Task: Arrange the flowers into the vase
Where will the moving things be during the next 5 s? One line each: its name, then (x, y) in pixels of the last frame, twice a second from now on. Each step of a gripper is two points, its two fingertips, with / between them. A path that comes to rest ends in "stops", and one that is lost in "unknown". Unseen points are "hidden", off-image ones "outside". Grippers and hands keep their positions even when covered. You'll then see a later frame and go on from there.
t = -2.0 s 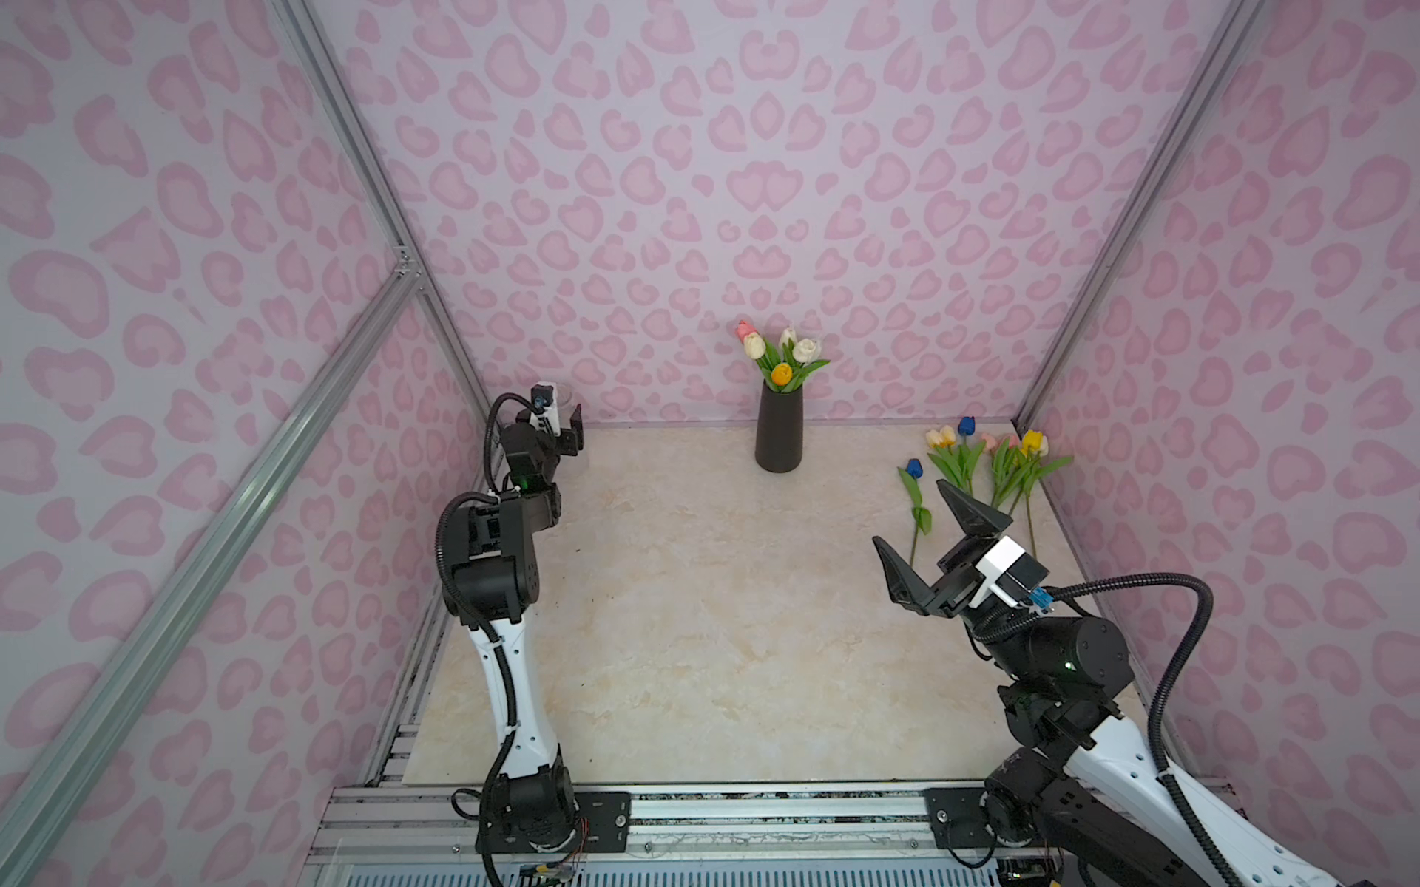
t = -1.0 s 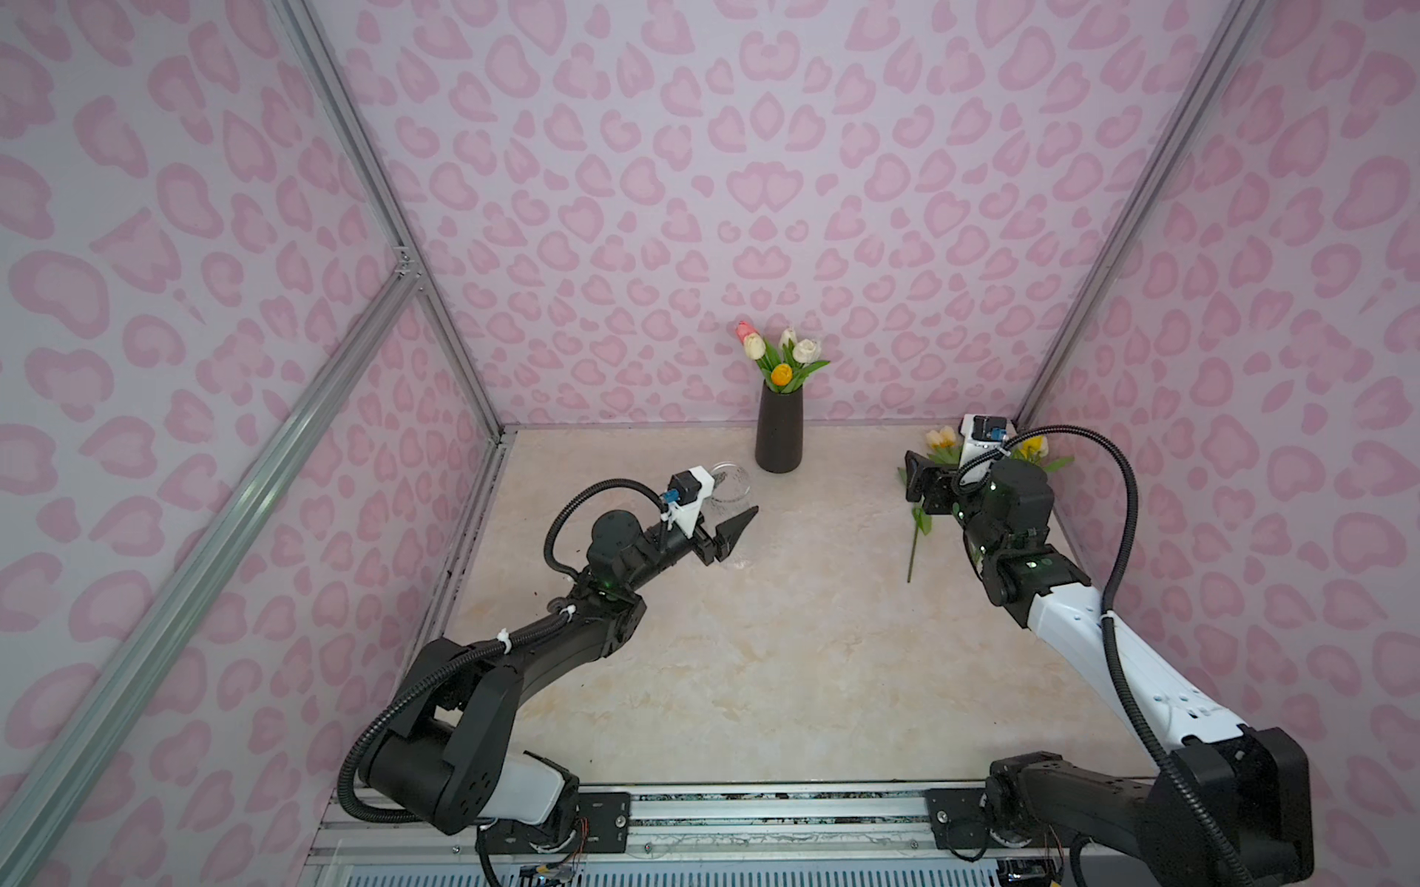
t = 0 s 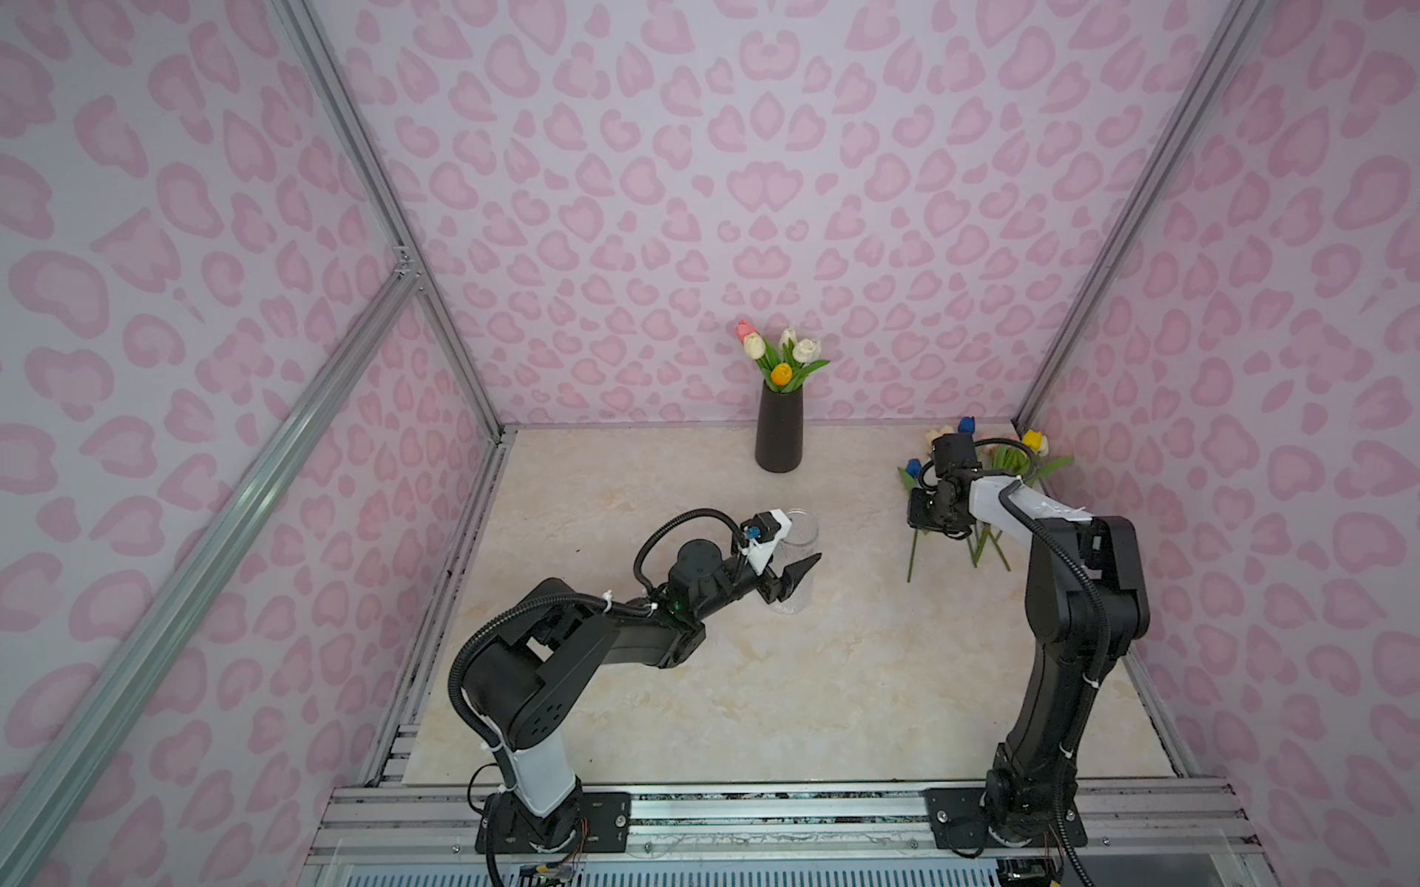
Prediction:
short blue tulip: (916, 514) (914, 514) (912, 513) (910, 512) (905, 510) (905, 506) (907, 500) (886, 455) (813, 442) (779, 457) (765, 483)
robot's left gripper: (794, 523)/(820, 556) (783, 533)/(810, 566) (778, 534)/(807, 566) (763, 518)/(803, 560) (743, 505)/(788, 547) (723, 500)/(773, 539) (699, 494)/(753, 529) (640, 491)/(700, 512) (646, 495)/(704, 518) (679, 489)/(732, 526) (721, 470)/(764, 516)
robot's right gripper: (912, 519)/(931, 522) (903, 530)/(920, 532) (906, 534)/(921, 536) (903, 532)/(922, 534) (901, 546)/(916, 547) (906, 537)/(914, 538) (914, 536)/(915, 536) (894, 493)/(895, 493) (818, 472)/(818, 471) (779, 499)/(780, 498) (771, 518)/(772, 517)

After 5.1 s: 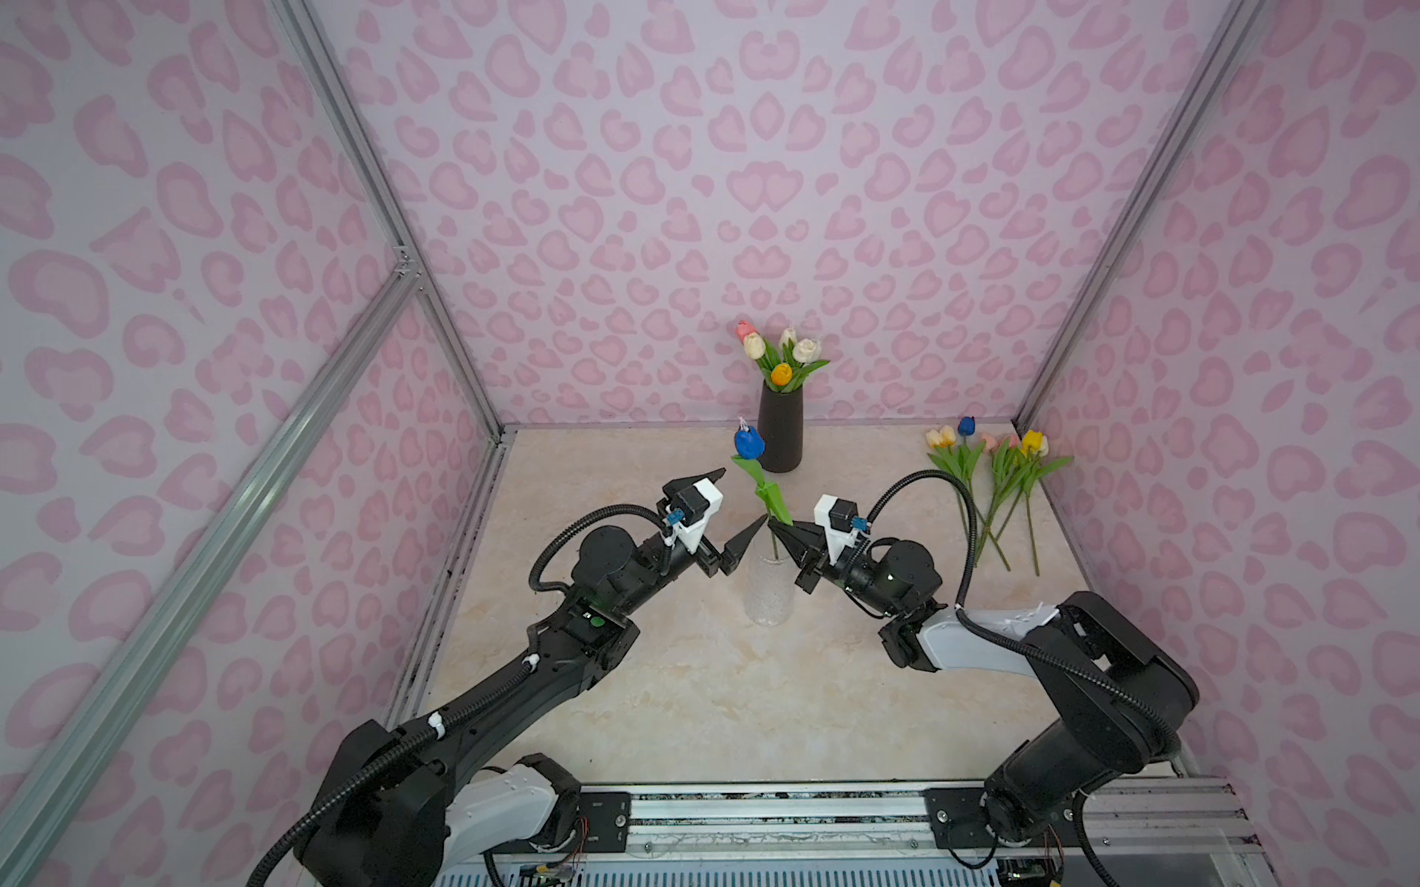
short blue tulip: (763, 488) (754, 503) (750, 547) (750, 546) (750, 546) (758, 553) stops
robot's left gripper: (726, 472)/(766, 516) (736, 476)/(764, 506) (735, 474)/(766, 509) (682, 462)/(736, 508) (653, 497)/(702, 522) (670, 484)/(713, 499) (697, 473)/(739, 492) (666, 505)/(715, 531) (688, 534)/(731, 565) stops
robot's right gripper: (770, 521)/(771, 520) (766, 535)/(769, 530) (768, 541)/(784, 519) (811, 497)/(837, 474) (851, 472)/(878, 460) (863, 473)/(891, 462) (869, 470)/(900, 461) (951, 448)/(972, 453) (964, 507)/(985, 509) (982, 515)/(999, 518) (980, 519)/(991, 522)

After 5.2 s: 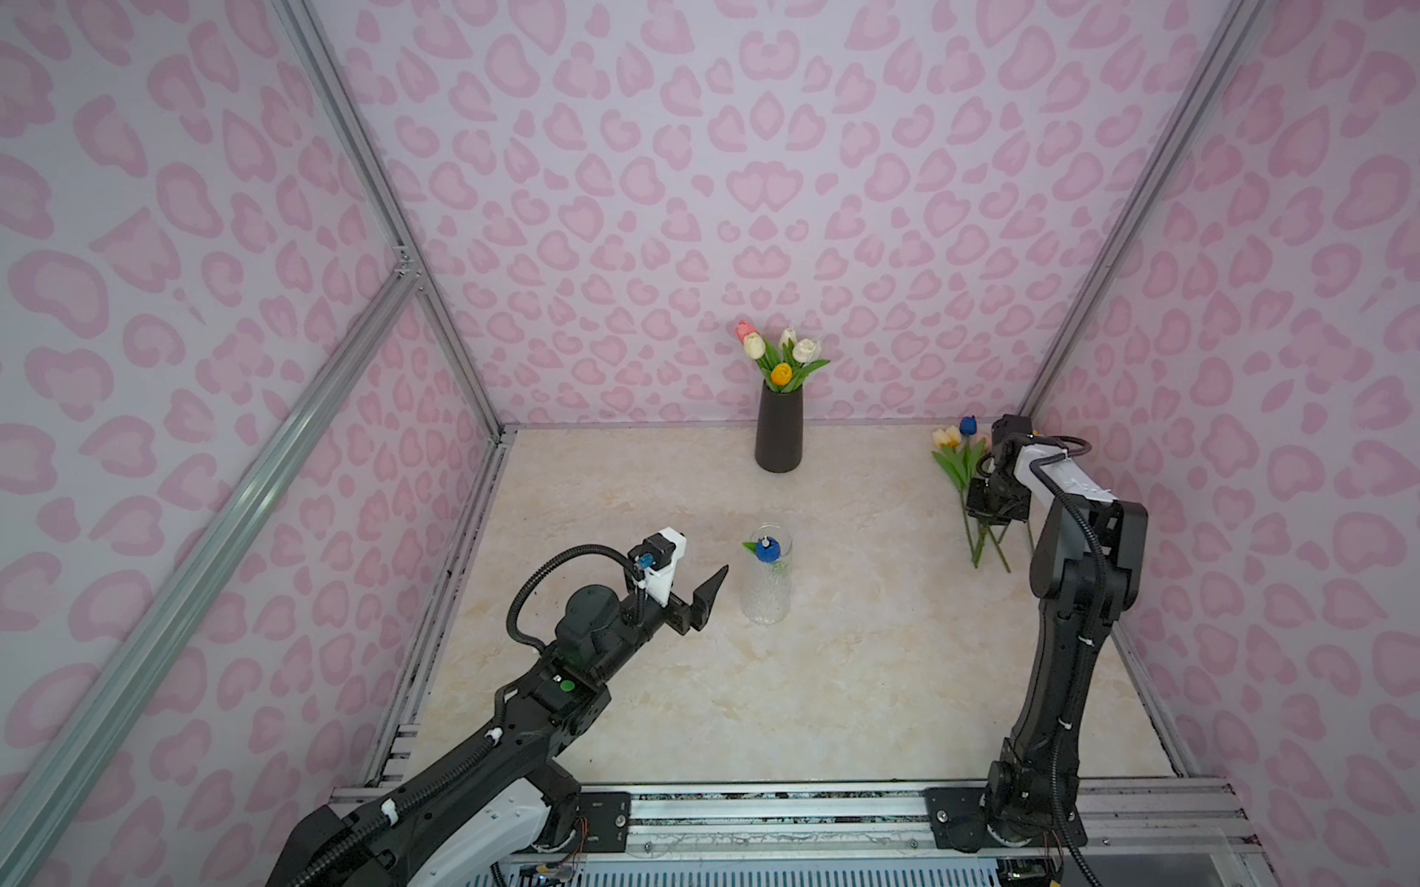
pink tulip: (994, 495) (1002, 483) (1007, 471) (1000, 434) (918, 376) (794, 371) (754, 404) (741, 422) (737, 433) stops
pale pink tulip: (990, 497) (996, 486) (1000, 474) (992, 437) (909, 386) (786, 389) (746, 420) (733, 437) (736, 447) (750, 459) (761, 475)
yellow tulip: (1012, 490) (1015, 482) (1017, 472) (1006, 439) (920, 388) (799, 384) (762, 412) (748, 431) (744, 441) stops
robot's left gripper: (683, 536)/(726, 567) (686, 534)/(728, 564) (686, 530)/(729, 561) (681, 526)/(725, 555) (671, 514)/(717, 543) (657, 493)/(709, 524) (673, 460)/(723, 494) (713, 418)/(758, 461) (740, 425)/(770, 461) (758, 443)/(778, 471) (770, 456)/(789, 488)
robot's right gripper: (983, 521)/(989, 522) (990, 504)/(994, 505) (996, 489)/(998, 489) (1007, 452)/(1009, 452) (909, 412)/(909, 412) (811, 438)/(812, 437) (770, 464)/(770, 463) (759, 485)/(759, 485) (749, 490)/(750, 489) (752, 499)/(760, 483) (777, 501)/(791, 476)

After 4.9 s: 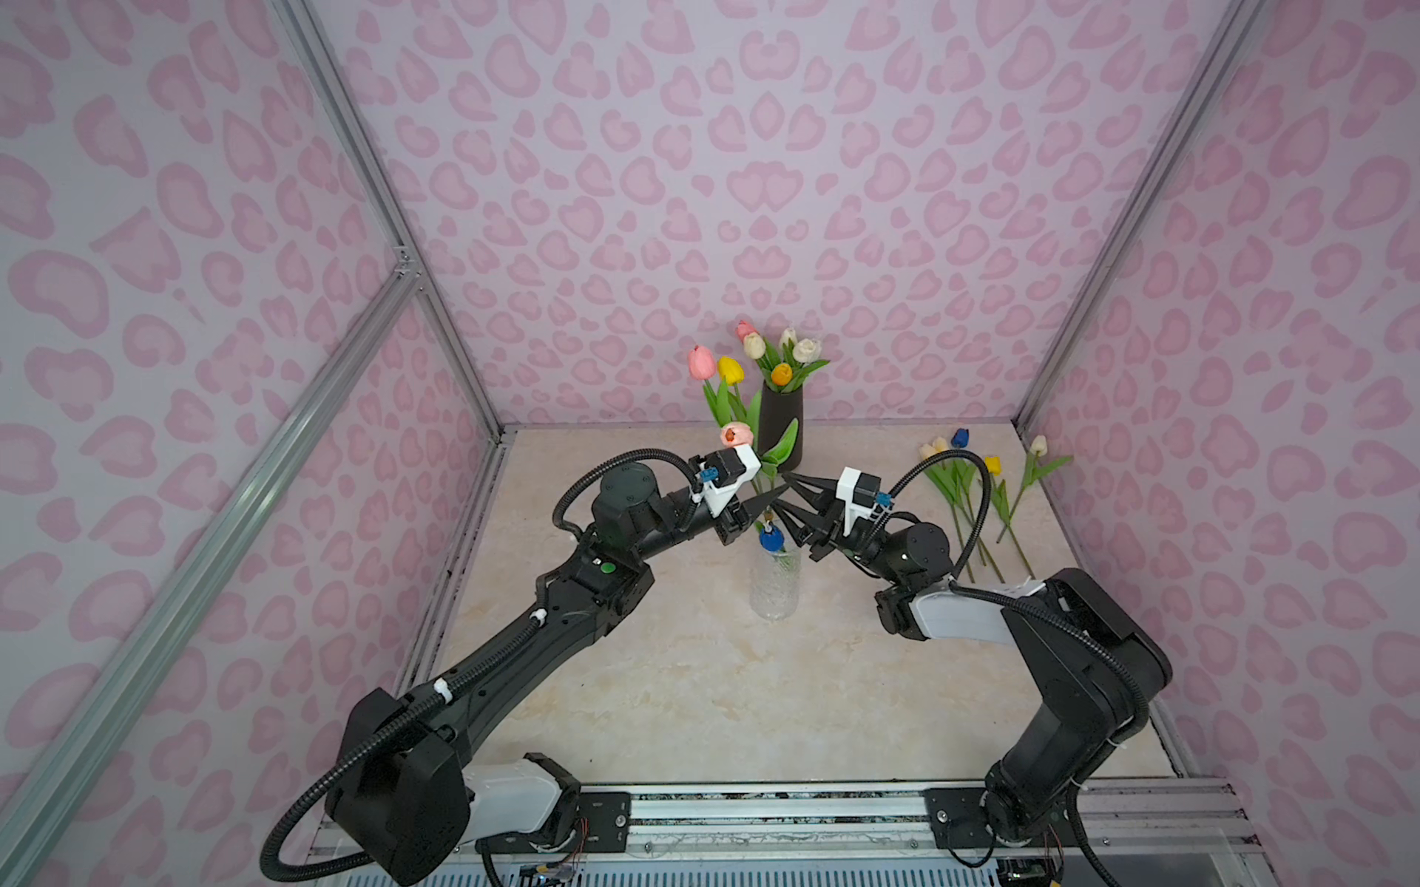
pink tulip: (739, 439) (734, 441) (740, 439) (742, 439) (744, 442) (761, 482) (781, 537) (781, 537) (783, 535) (787, 531) (802, 528)
pale pink tulip: (761, 475) (759, 477) (771, 476) (781, 483) (774, 467) (772, 481) (792, 534) (792, 534) (794, 533) (798, 530) (813, 528)
yellow tulip: (752, 446) (750, 448) (752, 449) (754, 448) (754, 451) (762, 491) (774, 546) (774, 546) (776, 544) (780, 541) (795, 538)
robot's left gripper: (770, 454)/(788, 485) (765, 456)/(786, 487) (777, 458)/(796, 489) (777, 461)/(795, 492) (777, 461)/(796, 492) (777, 458)/(796, 489) (749, 436)/(775, 465) (672, 461)/(710, 482) (680, 486)/(717, 509) stops
robot's right gripper: (771, 498)/(783, 475) (808, 509)/(823, 483) (819, 466)/(829, 447) (800, 488)/(807, 468) (765, 502)/(773, 477) (756, 500)/(762, 480) (764, 488)/(770, 473) (812, 467)/(828, 458) (797, 526)/(815, 517) (778, 539)/(798, 528) (801, 528)/(809, 525)

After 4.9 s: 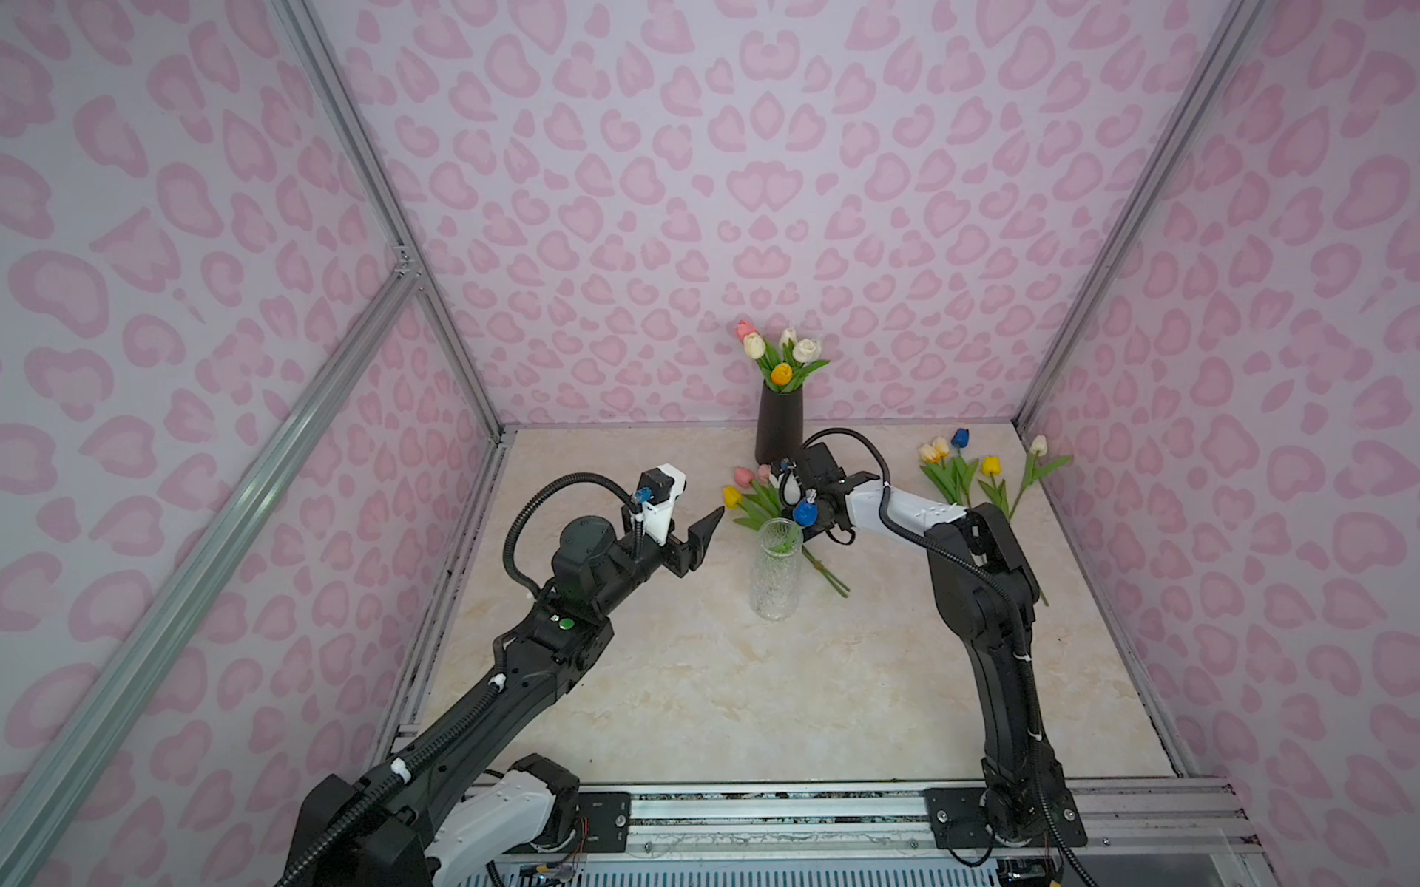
pink tulip: (790, 528) (837, 530) (841, 530) (845, 524) (868, 495) (885, 436) (889, 378) (862, 387) (799, 404) (763, 418) (756, 427)
pale pink tulip: (801, 528) (848, 530) (852, 530) (855, 526) (870, 508) (870, 470) (830, 406) (783, 403) (725, 418) (741, 426) (741, 430)
yellow tulip: (783, 539) (832, 538) (834, 541) (839, 534) (861, 501) (878, 443) (882, 392) (856, 405) (797, 423) (763, 437) (755, 449)
robot's left gripper: (686, 484)/(723, 509) (686, 484)/(723, 509) (685, 484)/(722, 509) (682, 485)/(719, 511) (679, 485)/(717, 511) (669, 483)/(709, 507) (671, 482)/(711, 506) (715, 438)/(756, 485) (746, 441)/(772, 486) (754, 450)/(769, 478) (758, 453)/(765, 464)
robot's right gripper: (788, 531)/(798, 525) (834, 530)/(847, 526) (828, 536)/(853, 524) (838, 552)/(854, 542) (861, 545)/(861, 544) (883, 462)/(884, 462) (874, 425)/(874, 424) (836, 443)/(837, 443) (787, 453)/(788, 451) (758, 475)/(759, 474) (748, 499)/(751, 483)

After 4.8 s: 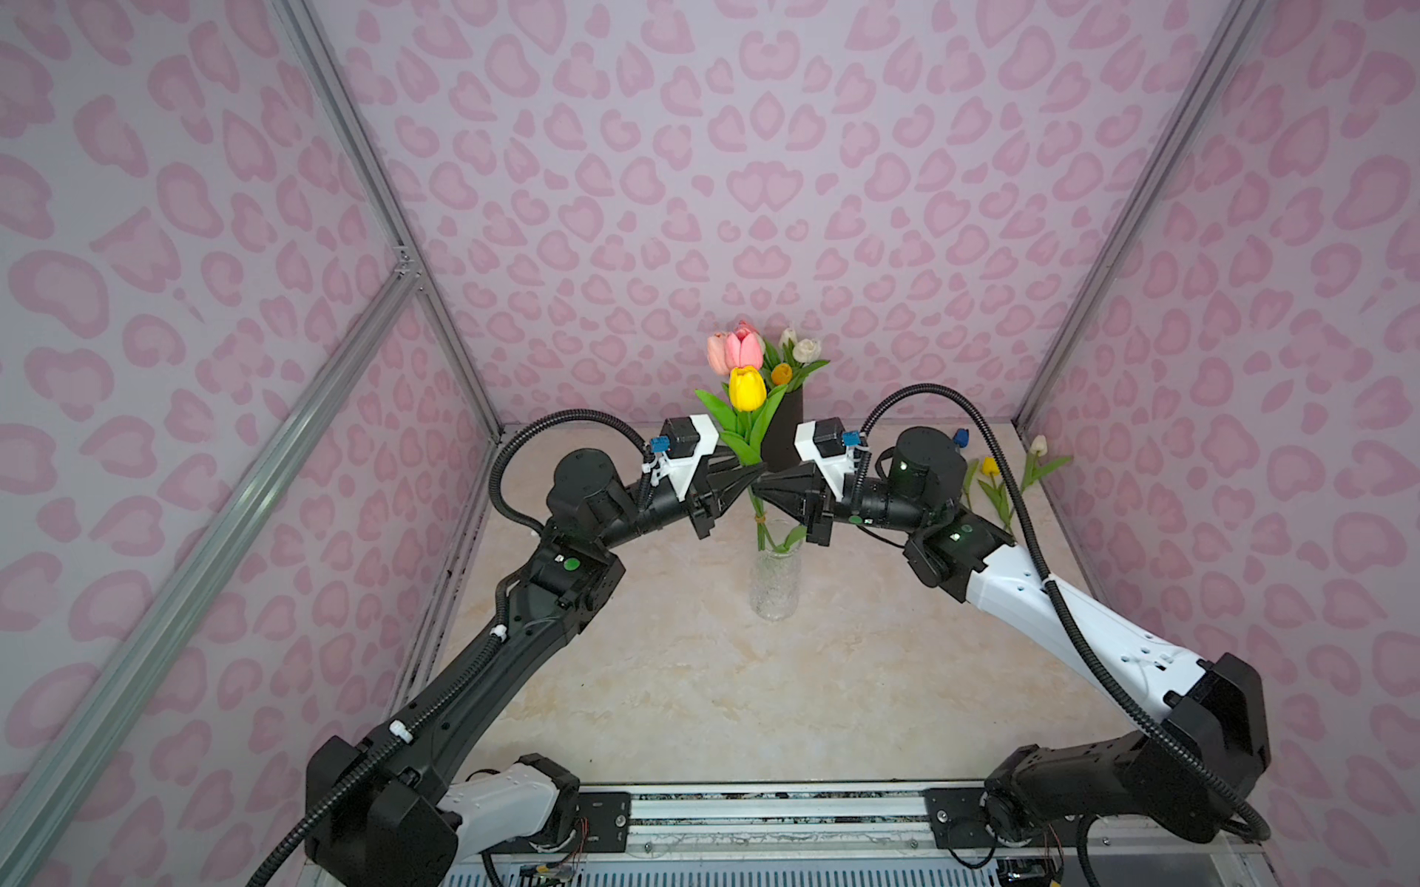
pink tulip: (754, 428) (759, 425) (758, 423) (753, 419) (796, 390) (791, 422) (779, 470) (768, 490) (759, 504) (765, 517) (769, 525)
pale pink tulip: (741, 432) (741, 427) (738, 424) (733, 432) (770, 397) (769, 429) (757, 478) (749, 499) (744, 513) (751, 526) (756, 532)
yellow tulip: (754, 450) (756, 447) (754, 443) (753, 437) (794, 408) (791, 440) (781, 487) (772, 505) (764, 515) (773, 526) (778, 532)
robot's left gripper: (758, 451)/(766, 467) (757, 451)/(762, 460) (753, 450)/(758, 458) (737, 438)/(759, 467) (686, 453)/(738, 501) (674, 476)/(728, 517) (677, 476)/(730, 517) (689, 467)/(741, 509) (687, 463)/(739, 504) (684, 478)/(736, 522) (705, 483)/(753, 538)
robot's right gripper: (750, 487)/(750, 486) (748, 507)/(754, 479) (720, 495)/(731, 466) (727, 466)/(728, 465) (776, 433)/(778, 432) (776, 469)/(777, 467) (767, 508)/(768, 507) (761, 520)/(767, 510) (766, 524)/(771, 516) (806, 489)/(821, 468) (867, 452)/(887, 442)

